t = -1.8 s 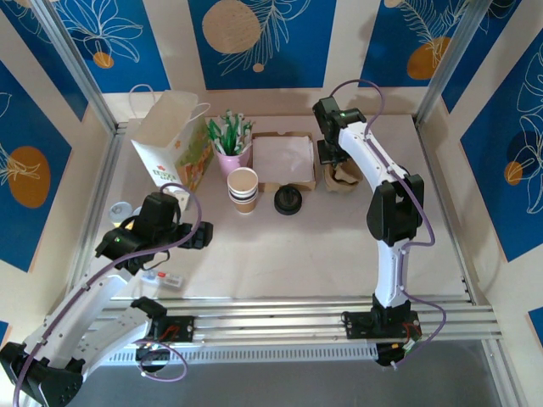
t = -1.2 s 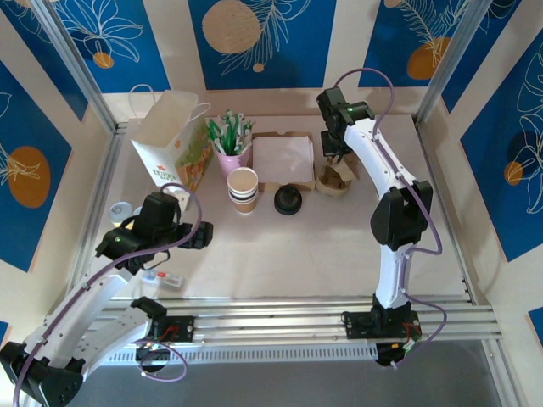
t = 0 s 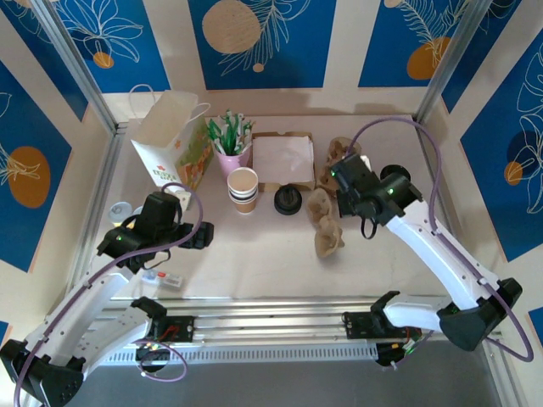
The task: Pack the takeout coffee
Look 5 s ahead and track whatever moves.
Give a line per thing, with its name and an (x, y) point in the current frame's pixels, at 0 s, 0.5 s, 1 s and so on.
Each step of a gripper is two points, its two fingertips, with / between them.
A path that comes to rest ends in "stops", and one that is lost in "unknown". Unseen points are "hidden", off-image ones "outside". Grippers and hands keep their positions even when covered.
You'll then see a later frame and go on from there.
brown pulp cup carrier: (325, 222) (321, 223) (316, 221) (310, 220) (308, 220) (308, 221) (313, 225) (318, 228) stops
robot's left gripper: (175, 223)/(207, 228) (175, 223)/(207, 229) (175, 223)/(207, 229) (176, 224)/(208, 229) (176, 224)/(208, 229) (176, 224)/(208, 229) (176, 223)/(207, 228) (137, 179)/(175, 171) (133, 165)/(162, 146) (142, 166)/(162, 142) (148, 163)/(161, 143)
robot's right gripper: (357, 197)/(357, 197) (334, 227)/(343, 226) (334, 231)/(343, 231) (347, 236)/(355, 238) (302, 221)/(322, 224) (309, 234)/(325, 238) (332, 230)/(348, 237) (315, 229)/(343, 238) (312, 231)/(342, 237) (313, 235)/(344, 238) (311, 239)/(344, 239)

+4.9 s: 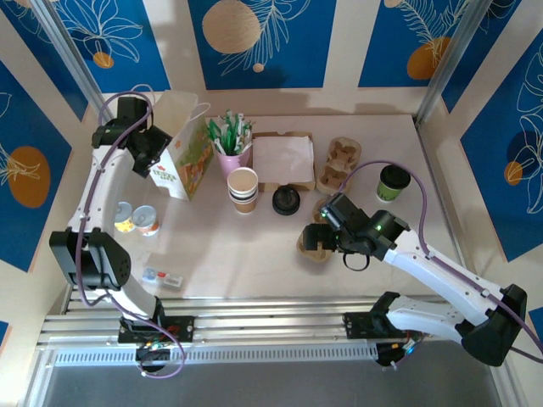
colorful paper bag: (173, 144) (174, 144) (176, 142) (162, 119) (163, 125) (183, 173) (204, 222) (219, 240) (230, 242) (234, 241) (240, 238)
robot's left gripper: (148, 166)/(162, 144) (148, 160)/(156, 148) (146, 138)/(146, 137) (129, 108)/(129, 108) (105, 119)/(105, 119) (133, 192)/(133, 192) (161, 222)/(161, 222) (174, 235)/(174, 235) (183, 240)/(189, 233) (190, 232)/(202, 222) (199, 222)/(216, 211)
robot's right gripper: (311, 239)/(344, 239) (311, 240)/(344, 239) (310, 241)/(344, 240) (310, 238)/(344, 236) (315, 233)/(350, 231) (322, 221)/(355, 226) (317, 223)/(349, 231) (323, 225)/(355, 235) (325, 225)/(356, 236) (323, 222)/(352, 236) (325, 222)/(347, 244)

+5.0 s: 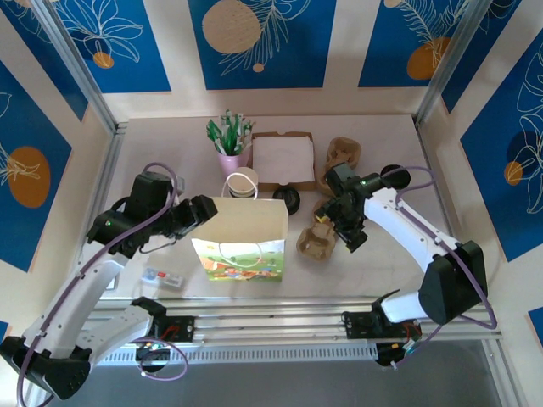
brown pulp cup carrier: (322, 231) (322, 231) (322, 231) (324, 229) (325, 229) (328, 231) (332, 233) (333, 233) (333, 233) (334, 234) (339, 235)
robot's left gripper: (199, 222)/(216, 211) (192, 216)/(213, 207) (188, 216)/(210, 208) (188, 220)/(210, 213) (185, 222)/(207, 215) (184, 226)/(207, 219) (183, 230)/(205, 223) (182, 233)/(204, 225) stops
robot's right gripper: (325, 222)/(346, 245) (324, 230)/(335, 255) (322, 223)/(327, 248) (322, 224)/(326, 247) (329, 214)/(331, 238) (322, 223)/(326, 246) (340, 230)/(344, 254) (347, 227)/(354, 249) (331, 240)/(332, 241) (336, 254)/(336, 254) (357, 256)/(357, 256)

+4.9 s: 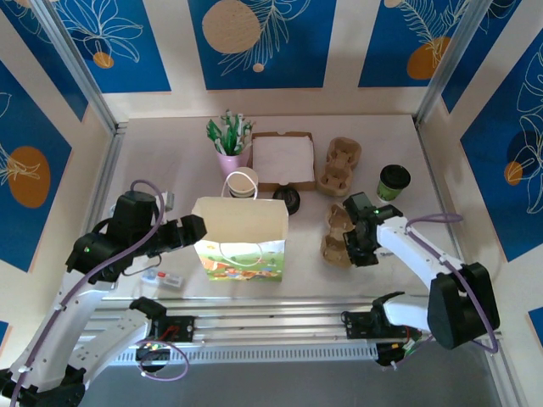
brown pulp cup carrier: (339, 235) (338, 236) (339, 236) (341, 231) (340, 228) (340, 228) (340, 228) (340, 228) (342, 226) (341, 221) (325, 205)
robot's left gripper: (182, 235)/(204, 228) (182, 235)/(204, 228) (182, 235)/(205, 227) (182, 235)/(205, 227) (182, 234)/(205, 227) (182, 234)/(205, 227) (181, 234)/(205, 227) (181, 236)/(205, 229) (179, 232)/(203, 225) (173, 228)/(199, 222) (166, 218)/(196, 214)
robot's right gripper: (354, 257)/(354, 258) (350, 235)/(356, 248) (336, 233)/(343, 253) (335, 230)/(340, 249) (334, 221)/(339, 241) (334, 217)/(338, 240) (336, 219)/(339, 242) (336, 222)/(339, 241) (338, 223)/(340, 236) (343, 221)/(346, 234) (348, 196)/(356, 207)

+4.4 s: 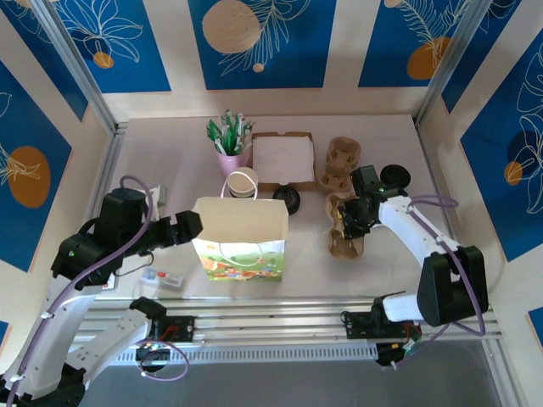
brown pulp cup carrier: (344, 225) (328, 208) (311, 191) (280, 190) (246, 207) (240, 219) (239, 225) (243, 224) stops
robot's left gripper: (175, 229)/(200, 222) (167, 221)/(197, 216) (159, 213)/(192, 211) (132, 212)/(169, 209) (128, 217)/(164, 216) (130, 223)/(167, 222) (136, 224)/(171, 225) (139, 225)/(174, 227) (141, 226)/(175, 228) (144, 226)/(177, 229) (146, 226)/(180, 229)
robot's right gripper: (342, 219)/(345, 233) (348, 203)/(356, 216) (328, 182)/(340, 188) (275, 194)/(291, 191) (241, 212)/(257, 206) (236, 220)/(253, 215) (236, 227)/(251, 222) stops

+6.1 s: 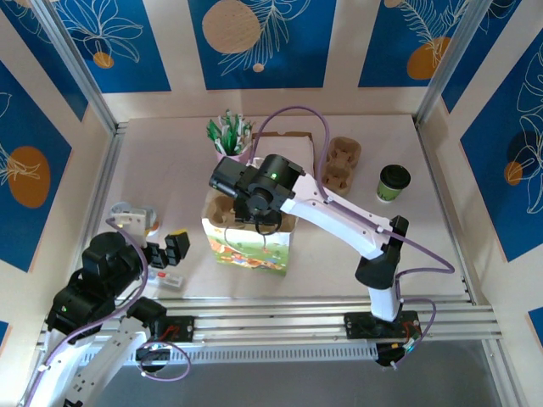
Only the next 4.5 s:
brown pulp cup carrier: (252, 215) (258, 213) (260, 219) (261, 225) (258, 228) (255, 230) (254, 233) (256, 235) stops
colorful paper bag: (250, 227) (257, 224) (260, 224) (261, 224) (258, 227) (255, 230) (254, 233) (256, 236) (258, 239) (259, 242)
robot's left gripper: (153, 225)/(185, 230) (156, 225)/(189, 231) (159, 226)/(191, 232) (160, 226)/(191, 232) (165, 186)/(199, 189) (212, 160)/(241, 163) (215, 170)/(241, 172) (220, 171)/(246, 174) (226, 169)/(251, 172) (234, 172)/(257, 176)
robot's right gripper: (247, 214)/(262, 216) (252, 212)/(266, 214) (257, 217)/(271, 219) (257, 223)/(271, 225) (252, 229)/(266, 230) (250, 231)/(264, 231) (251, 234)/(265, 233) (254, 236)/(268, 235) (255, 239)/(269, 237) (255, 244)/(269, 241)

